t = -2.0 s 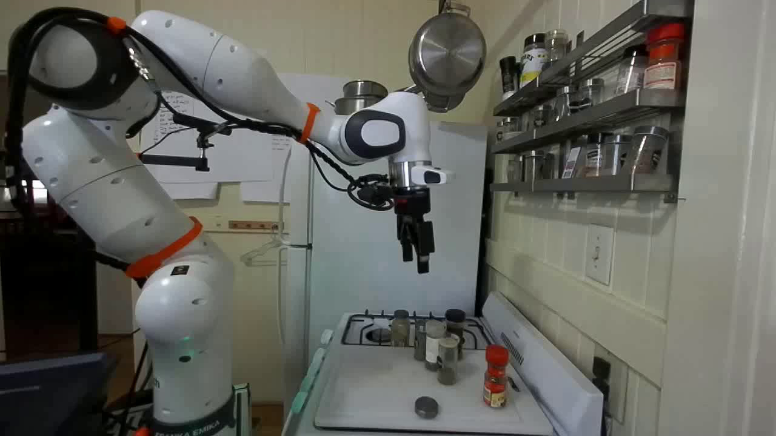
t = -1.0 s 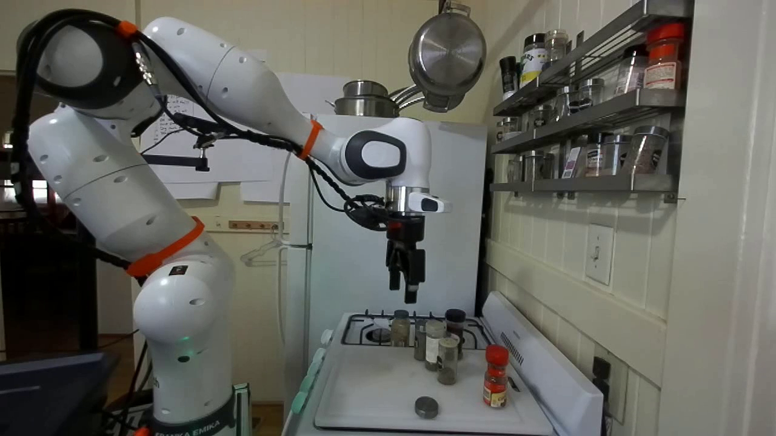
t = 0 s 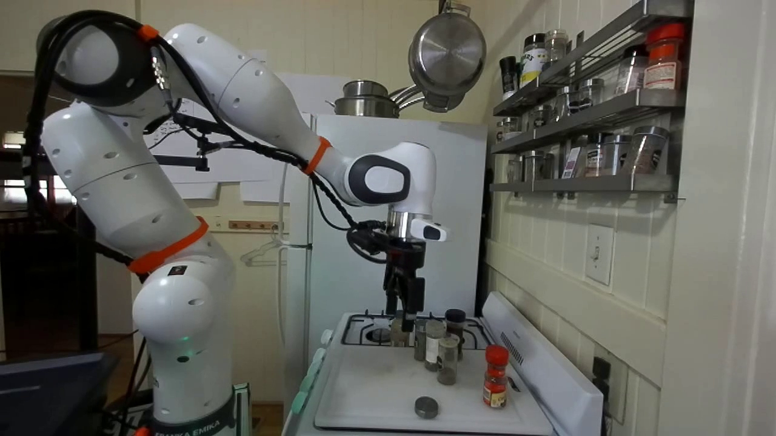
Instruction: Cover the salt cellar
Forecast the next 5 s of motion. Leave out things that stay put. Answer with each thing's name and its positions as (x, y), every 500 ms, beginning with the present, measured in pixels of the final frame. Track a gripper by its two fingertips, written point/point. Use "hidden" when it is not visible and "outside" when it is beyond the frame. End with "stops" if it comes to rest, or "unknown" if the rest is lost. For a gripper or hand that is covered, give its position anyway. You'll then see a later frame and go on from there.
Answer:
round metal lid: (426, 407) (426, 407) (426, 407) (426, 407) (426, 407) (426, 409) (427, 410) (428, 411) (430, 412) (434, 408) (444, 387)
gripper: (407, 331)/(391, 316) (422, 364)/(406, 343) (433, 386)/(416, 361) (430, 392)/(414, 367) (423, 409)/(409, 382) (436, 418)/(421, 391) (438, 425)/(426, 404) (443, 426)/(429, 402) (444, 420)/(436, 406) (445, 419)/(437, 405) (458, 397)/(448, 385)

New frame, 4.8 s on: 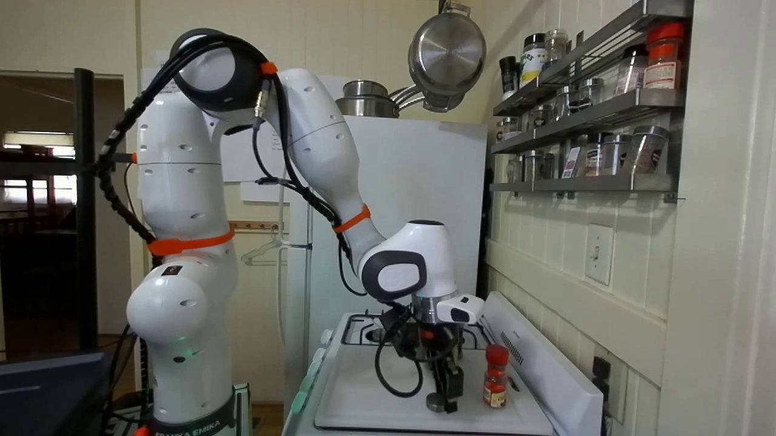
round metal lid: (438, 402) (454, 364) (460, 340) (460, 331) (453, 334) (449, 337) stops
gripper: (451, 411)/(442, 397) (468, 371)/(457, 360) (473, 343)/(462, 335) (473, 336)/(462, 328) (465, 341)/(454, 333) (462, 342)/(451, 334) (462, 343)/(452, 334) (461, 346)/(450, 337) (460, 346)/(450, 337) (465, 346)/(444, 330) (466, 345)/(444, 328)

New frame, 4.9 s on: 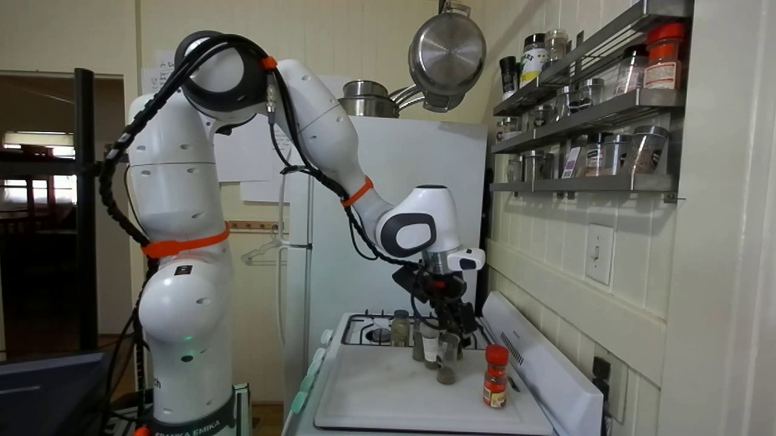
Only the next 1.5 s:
gripper: (466, 345)/(444, 328) (468, 343)/(446, 326) (472, 331)/(450, 316) (465, 328)/(443, 313)

